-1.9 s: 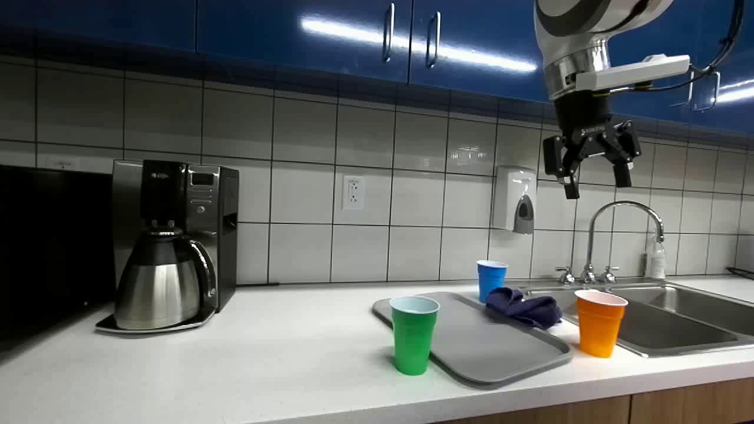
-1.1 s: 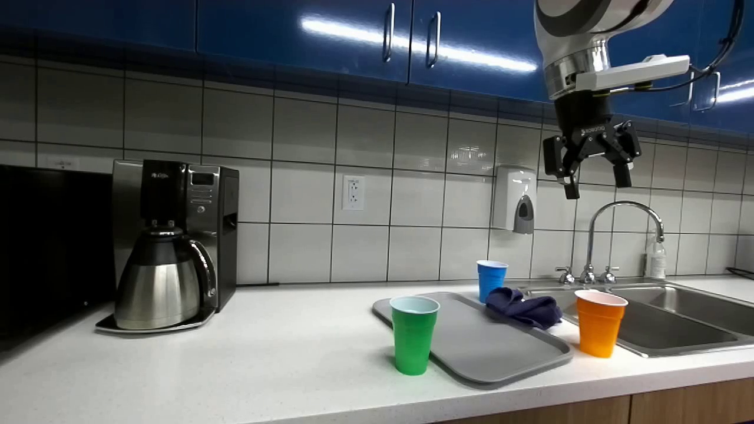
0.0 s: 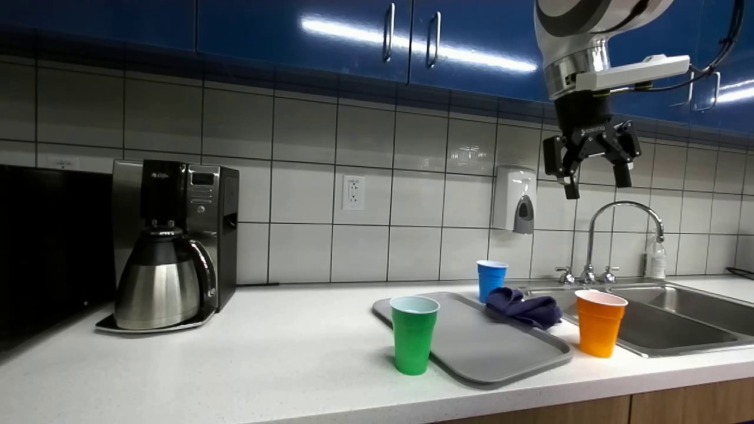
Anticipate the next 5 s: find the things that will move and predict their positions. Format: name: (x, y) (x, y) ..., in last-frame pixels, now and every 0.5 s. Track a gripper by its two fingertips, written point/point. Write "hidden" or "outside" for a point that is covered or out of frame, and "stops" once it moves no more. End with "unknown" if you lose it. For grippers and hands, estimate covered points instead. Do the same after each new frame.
gripper: (621, 187)/(576, 198) (621, 187)/(576, 198) (621, 187)/(576, 198) (617, 189)/(573, 199) (601, 206)/(559, 215) (566, 231)/(528, 239) (539, 253)/(503, 261) (510, 266)/(474, 274) (484, 271)/(447, 279) (465, 279)/(429, 287) (452, 290)/(415, 298)

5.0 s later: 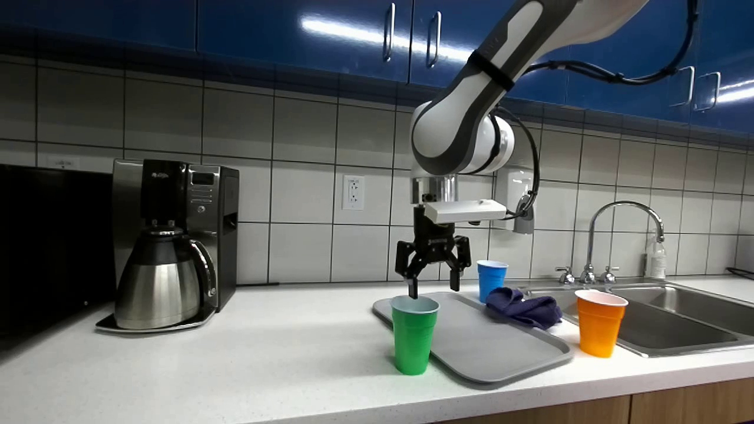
green plastic cup: (413, 334) (413, 334) (413, 334) (412, 334) (409, 334) (405, 333) (405, 323) (421, 300) (443, 295) (452, 302) (456, 312)
gripper: (452, 290)/(415, 298) (445, 299)/(408, 307) (444, 309)/(407, 317) (441, 317)/(413, 324) (430, 324)/(423, 325) (423, 324)/(422, 324) (420, 315)/(418, 315) (437, 292)/(436, 292) (461, 290)/(460, 290) (468, 298)/(467, 298) (476, 309)/(475, 309)

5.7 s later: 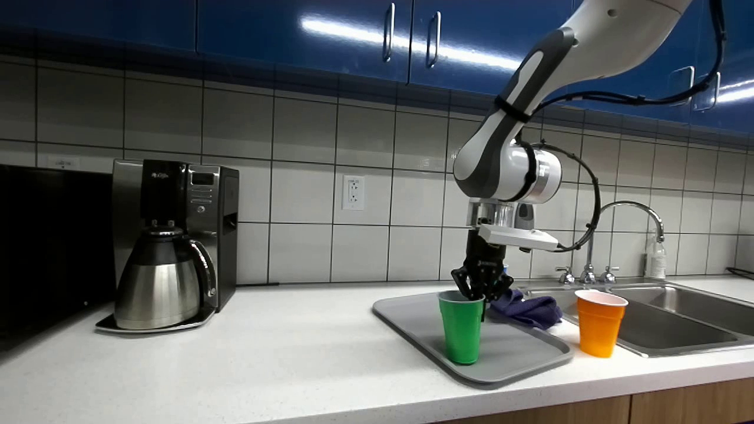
gripper: (478, 320)/(477, 320) (491, 324)/(470, 324) (499, 307)/(464, 307) (500, 282)/(466, 281) (512, 262)/(481, 264) (546, 248)/(517, 252) (552, 247)/(523, 251) (552, 247)/(523, 251) (556, 248)/(526, 252) (582, 254)/(553, 257) (592, 263)/(563, 266)

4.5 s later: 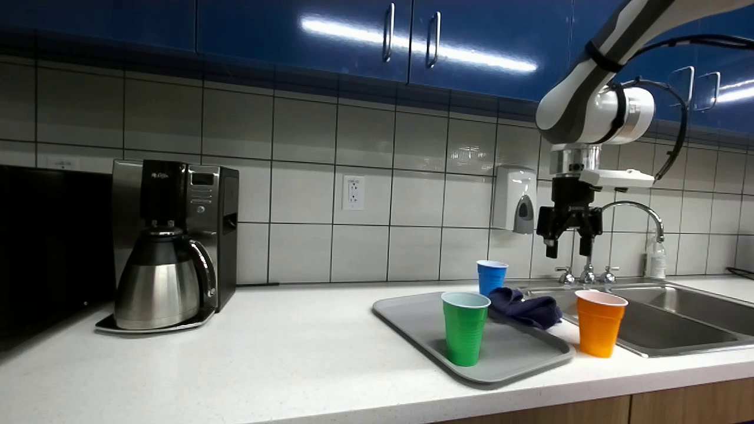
gripper: (583, 255)/(554, 258) (592, 264)/(563, 267) (592, 277)/(563, 280) (614, 289)/(584, 293) (617, 295)/(588, 300) (607, 296)/(579, 302) (606, 297)/(579, 303) (605, 298)/(577, 303) (605, 298)/(577, 303) (605, 300)/(577, 305) (602, 307)/(574, 313)

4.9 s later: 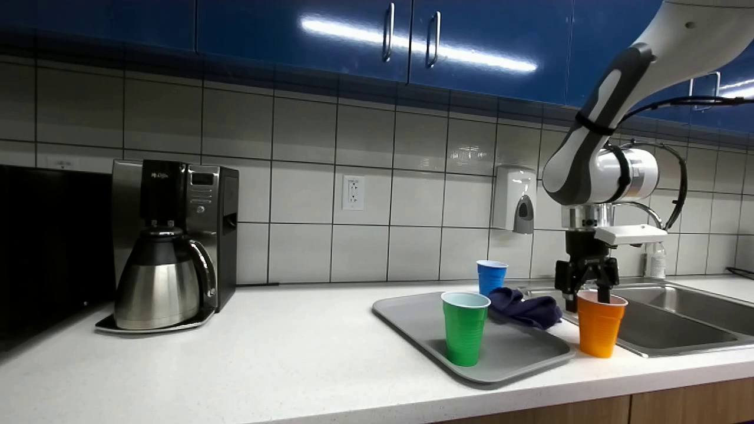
orange plastic cup: (600, 323) (600, 323) (600, 323) (597, 323) (595, 321) (590, 311) (575, 306) (553, 310) (540, 314) (541, 317) (544, 319)
gripper: (602, 306)/(575, 312) (598, 312)/(571, 319) (592, 318)/(577, 322) (584, 319)/(583, 319) (584, 316)/(583, 317) (580, 306)/(579, 307) (565, 303)/(564, 303) (544, 305)/(543, 306) (527, 312)/(526, 313) (531, 315)/(531, 315) (535, 318)/(534, 319)

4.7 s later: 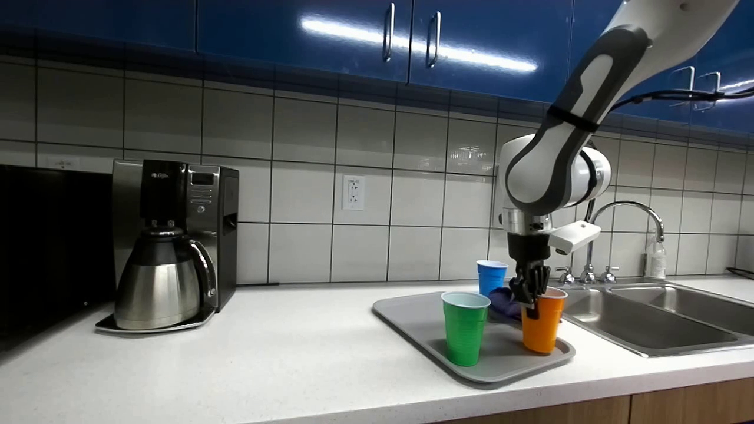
gripper: (534, 317)/(533, 318) (537, 316)/(532, 321) (543, 308)/(529, 322) (547, 297)/(527, 312) (540, 282)/(519, 295) (531, 266)/(508, 277) (528, 263)/(503, 273) (528, 263)/(503, 273) (528, 263)/(503, 273) (527, 264)/(502, 275) (518, 270)/(493, 280)

